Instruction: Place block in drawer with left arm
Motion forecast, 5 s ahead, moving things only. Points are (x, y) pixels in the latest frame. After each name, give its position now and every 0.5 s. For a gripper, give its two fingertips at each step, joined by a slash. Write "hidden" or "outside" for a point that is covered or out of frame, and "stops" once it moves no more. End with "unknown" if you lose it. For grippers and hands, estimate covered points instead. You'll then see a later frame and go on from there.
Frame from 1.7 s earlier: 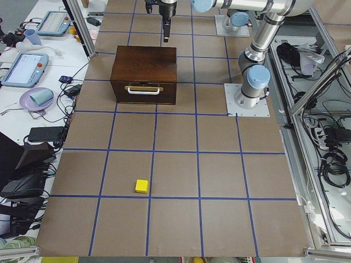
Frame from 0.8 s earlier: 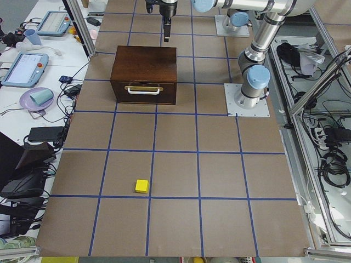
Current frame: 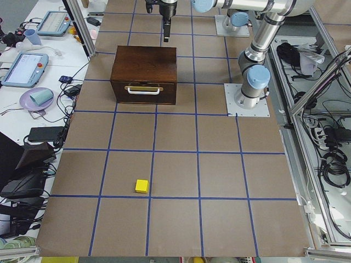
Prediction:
robot's left gripper: (166, 42)/(165, 31) (166, 43)/(165, 31) (165, 45)/(164, 33) (155, 55)/(156, 43) (145, 76)/(147, 63) (139, 91)/(140, 79) (135, 102)/(138, 89) (136, 113)/(137, 99) (140, 115)/(140, 99) (145, 110)/(143, 93) (143, 112)/(143, 96)

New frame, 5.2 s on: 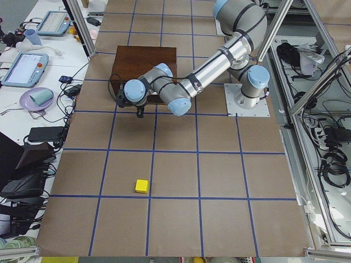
robot's left gripper: (142, 113)/(142, 97) (139, 108)/(141, 93) (140, 106)/(142, 91) (141, 106)/(142, 91) (141, 107)/(142, 92) (141, 108)/(142, 92) (141, 108)/(142, 94) (141, 111)/(143, 97) (141, 113)/(143, 99) (142, 116)/(143, 103) (142, 118)/(143, 104)

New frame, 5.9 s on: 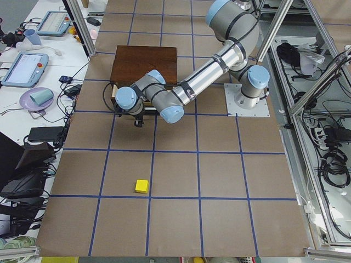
robot's left gripper: (142, 122)/(143, 108) (143, 125)/(144, 111) (144, 126)/(145, 113) (144, 127)/(146, 113) (144, 129)/(146, 116) (143, 128)/(145, 114) (142, 127)/(144, 112) (138, 138)/(140, 123) (136, 156)/(138, 140) (134, 174)/(138, 158) (134, 188)/(138, 172)

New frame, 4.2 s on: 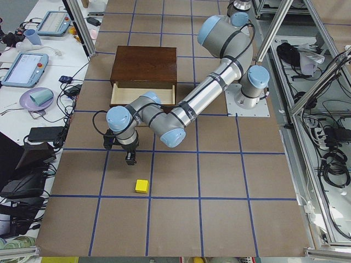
yellow block: (142, 186) (142, 186) (142, 186) (142, 186) (142, 186) (142, 186) (142, 186) (142, 168) (141, 147) (142, 129) (143, 116)
robot's left gripper: (134, 163)/(137, 147) (134, 180)/(138, 164) (135, 191)/(139, 174) (138, 194)/(142, 177) (137, 194)/(142, 178) (137, 192)/(140, 181) (136, 191)/(139, 181) (136, 179)/(140, 169) (135, 150)/(138, 140) (136, 122)/(138, 113) (137, 101)/(138, 93)

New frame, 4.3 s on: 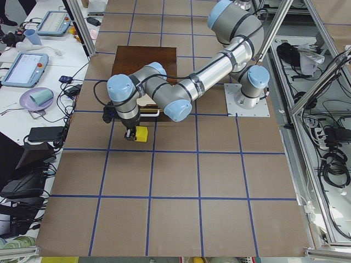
yellow block: (141, 134) (143, 121) (145, 107) (146, 94) (146, 96) stops
robot's left gripper: (135, 131)/(138, 121) (137, 107)/(138, 99) (137, 95)/(138, 87) (142, 98)/(142, 90) (143, 102)/(143, 94) (141, 101)/(142, 88) (145, 86)/(146, 72) (155, 69)/(156, 56) (160, 60)/(161, 47) (160, 49)/(159, 37) (161, 45)/(160, 33)

